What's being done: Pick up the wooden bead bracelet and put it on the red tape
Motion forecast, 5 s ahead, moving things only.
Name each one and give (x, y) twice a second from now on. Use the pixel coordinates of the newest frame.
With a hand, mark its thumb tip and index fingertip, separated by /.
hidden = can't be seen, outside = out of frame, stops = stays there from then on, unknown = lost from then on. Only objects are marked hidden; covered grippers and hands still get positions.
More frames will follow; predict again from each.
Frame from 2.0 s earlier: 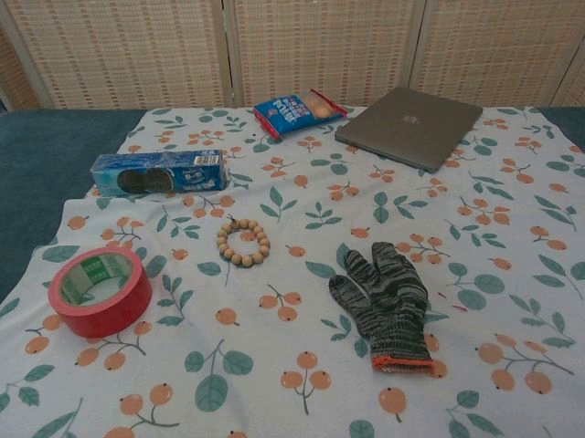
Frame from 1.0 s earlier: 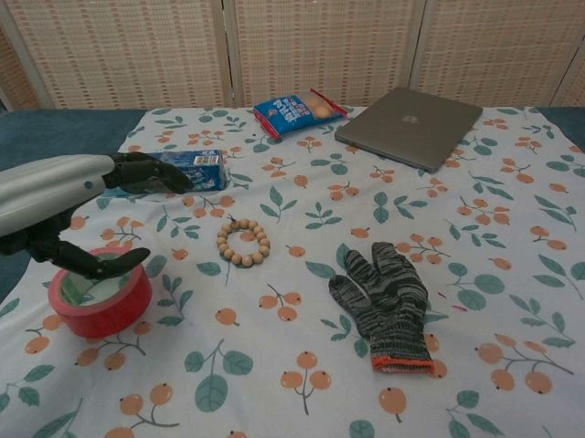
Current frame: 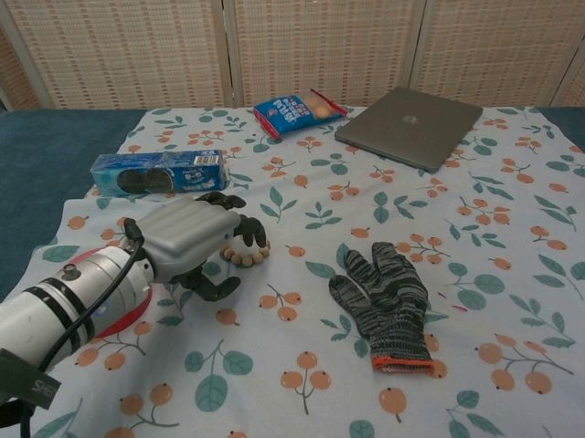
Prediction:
wooden bead bracelet: (243, 243) (243, 244) (236, 248) (215, 225) (172, 177) (150, 184) (174, 130) (169, 144) (177, 165) (184, 176) (187, 176)
five-fingered robot hand: (239, 280)/(262, 245) (232, 278)/(247, 255) (228, 274)/(230, 261) (221, 229)/(222, 217) (183, 165)/(179, 152) (173, 177)/(163, 161) (170, 107)/(187, 99) (173, 120)/(183, 114) (189, 136)/(184, 136) (187, 146)/(199, 158) (183, 159)/(203, 162)

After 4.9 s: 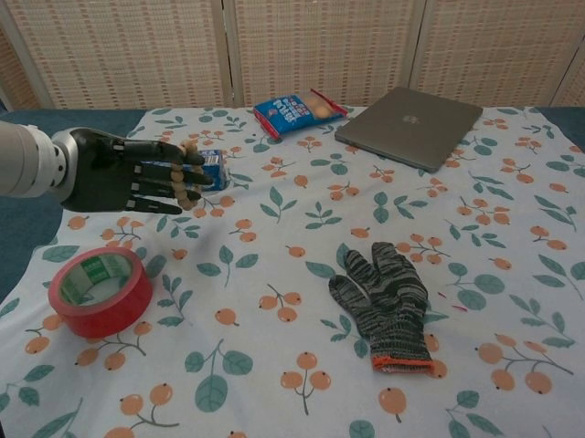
wooden bead bracelet: (186, 175) (187, 181) (187, 192) (186, 195) (182, 188) (178, 187) (174, 187) (167, 189) (166, 193) (165, 191) (172, 199)
five-fingered robot hand: (183, 159)/(203, 161) (186, 161)/(206, 168) (180, 173)/(203, 182) (177, 180)/(201, 188) (174, 176)/(193, 180) (174, 175)/(189, 177) (183, 168)/(186, 178) (178, 155)/(171, 177) (171, 165)/(171, 182) (165, 166)/(174, 181) (167, 183)/(194, 193)

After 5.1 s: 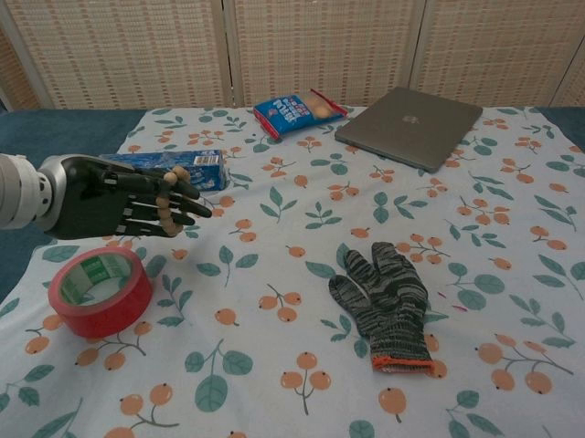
wooden bead bracelet: (174, 201) (173, 208) (170, 205) (174, 198) (170, 199) (166, 205) (167, 200) (150, 196) (175, 242) (183, 255) (203, 246)
five-fingered robot hand: (168, 187)/(198, 195) (169, 198)/(197, 206) (167, 196)/(190, 201) (180, 192)/(196, 193) (183, 166)/(186, 185) (177, 184)/(174, 193) (177, 183)/(175, 193) (161, 192)/(171, 185) (189, 262)/(198, 262) (195, 286)/(204, 272) (201, 269)/(209, 255)

